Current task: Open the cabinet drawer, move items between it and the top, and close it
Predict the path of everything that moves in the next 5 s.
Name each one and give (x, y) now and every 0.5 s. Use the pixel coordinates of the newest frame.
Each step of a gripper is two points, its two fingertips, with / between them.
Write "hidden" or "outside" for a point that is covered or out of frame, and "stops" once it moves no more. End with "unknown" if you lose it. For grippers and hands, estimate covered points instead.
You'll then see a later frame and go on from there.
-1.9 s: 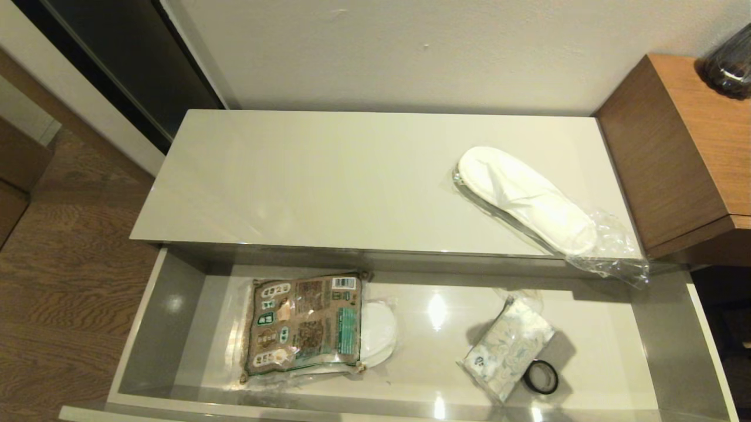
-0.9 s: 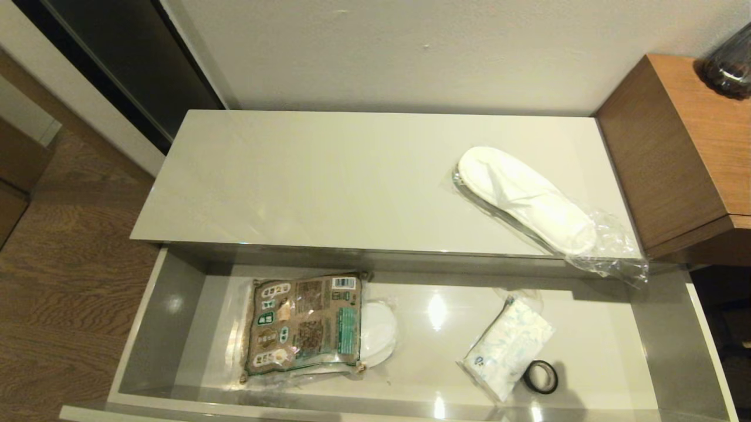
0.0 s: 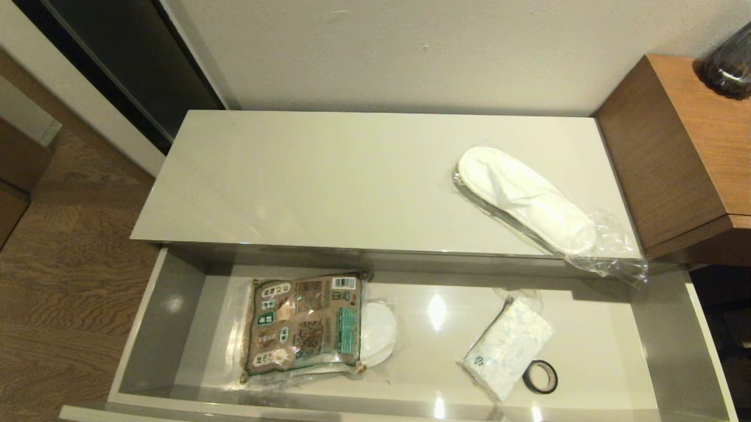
glossy cabinet drawer: (418, 340) (418, 340) (418, 340) (418, 340) (418, 340) (418, 340) (417, 326) (417, 301) (416, 275) (414, 253) (414, 250)
robot's right gripper: outside outside outside outside outside outside outside outside (571, 342)/(573, 344) (606, 311)/(608, 312) (614, 325)/(616, 326)

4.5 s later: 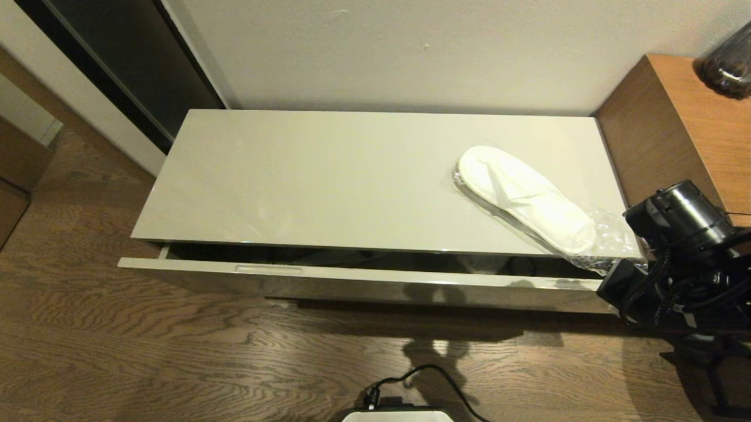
glossy cabinet drawer: (414, 252) (414, 250) (414, 250) (414, 250) (413, 238) stops
white slippers in plastic wrap: (534, 206) (534, 206) (534, 206) (534, 206) (531, 195) (506, 149) (495, 130) stops
robot's right gripper: (607, 310)/(609, 311) (612, 325)/(614, 327) (572, 330)/(573, 331) (548, 290)/(550, 291) (570, 251)/(572, 251) (620, 225)/(622, 226) outside outside outside outside outside

